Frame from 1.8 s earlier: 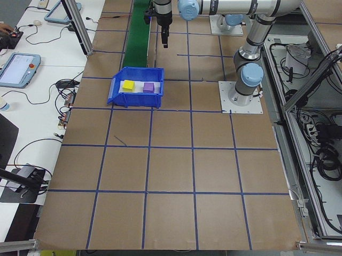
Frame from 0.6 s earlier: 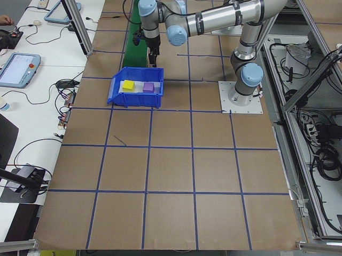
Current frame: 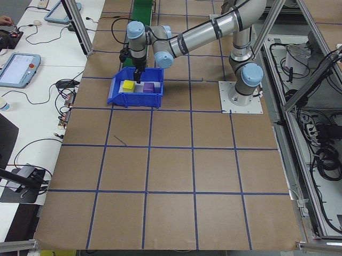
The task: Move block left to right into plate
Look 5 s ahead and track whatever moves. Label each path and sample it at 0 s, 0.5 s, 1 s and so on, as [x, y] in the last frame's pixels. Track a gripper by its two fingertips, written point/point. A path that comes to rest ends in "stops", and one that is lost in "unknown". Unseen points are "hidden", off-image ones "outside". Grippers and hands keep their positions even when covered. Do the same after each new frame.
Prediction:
purple block: [149, 87] [149, 87] [148, 87] [145, 84] [143, 68] [142, 51] [141, 44] [142, 49] hidden hidden hidden
robot's left gripper: [139, 82]/[143, 71] [140, 89]/[145, 78] [150, 90]/[150, 88] [145, 85]/[146, 84] [137, 55]/[138, 54] [140, 45]/[140, 43] [143, 51]/[145, 41] [142, 54]/[145, 43] [134, 52]/[137, 42] [126, 66]/[129, 56] [122, 77]/[125, 66]

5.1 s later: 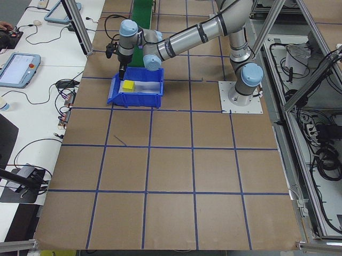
purple block: hidden hidden [144, 35] hidden hidden hidden [145, 25] hidden hidden [146, 17] [146, 14]
yellow block: [128, 86] [128, 86] [128, 86] [127, 81] [125, 72] [125, 56] [132, 33] [133, 44] [134, 47] [135, 47] [135, 44]
robot's left gripper: [121, 78]/[124, 68] [122, 84]/[124, 74] [125, 89]/[128, 78] [129, 89]/[130, 84] [128, 86]/[128, 83] [125, 51]/[126, 48] [133, 33]/[135, 30] [132, 47]/[138, 37] [131, 53]/[137, 43] [144, 42]/[147, 32] [157, 34]/[158, 24]
robot's right gripper: outside outside outside outside [148, 4]/[148, 4] [147, 5]/[147, 7] [144, 4]/[144, 5] [144, 6]/[145, 7] [144, 6]/[145, 8] [144, 8]/[144, 8] [145, 13]/[146, 10]

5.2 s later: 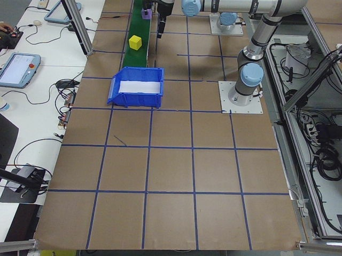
yellow block: [135, 42] [136, 39] [136, 36] [136, 33] [137, 30] [137, 27] [138, 25] [138, 22] [139, 19] [139, 16] hidden
robot's left gripper: [159, 37]/[160, 28] [160, 43]/[162, 35] [156, 37]/[159, 30] [157, 40]/[161, 32] [158, 45]/[160, 37] [156, 48]/[158, 40] [155, 53]/[156, 44] [156, 54]/[157, 45] [156, 57]/[156, 47] [153, 66]/[153, 56] [152, 73]/[151, 63]
robot's right gripper: [147, 16]/[147, 13] [148, 17]/[148, 15] [146, 8]/[147, 6] outside outside outside outside outside outside [144, 2]/[145, 1] [142, 6]/[144, 4]

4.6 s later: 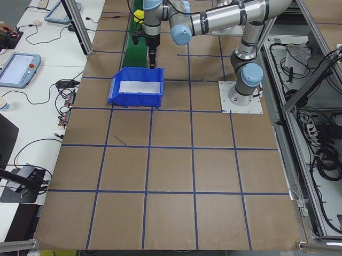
yellow block: [139, 16] hidden hidden hidden hidden [141, 8] hidden hidden hidden hidden hidden
robot's left gripper: [152, 67]/[152, 58] [152, 73]/[151, 63] [152, 73]/[151, 63] [149, 71]/[148, 61] [148, 54]/[148, 42] [158, 47]/[158, 36] [162, 47]/[161, 35] [163, 45]/[164, 34] stops
robot's right gripper: [143, 3]/[145, 1] [142, 6]/[144, 5] [138, 10]/[141, 8] [136, 11]/[139, 10] [142, 13]/[144, 11] [143, 12]/[143, 11] [143, 3]/[144, 1] outside outside outside outside

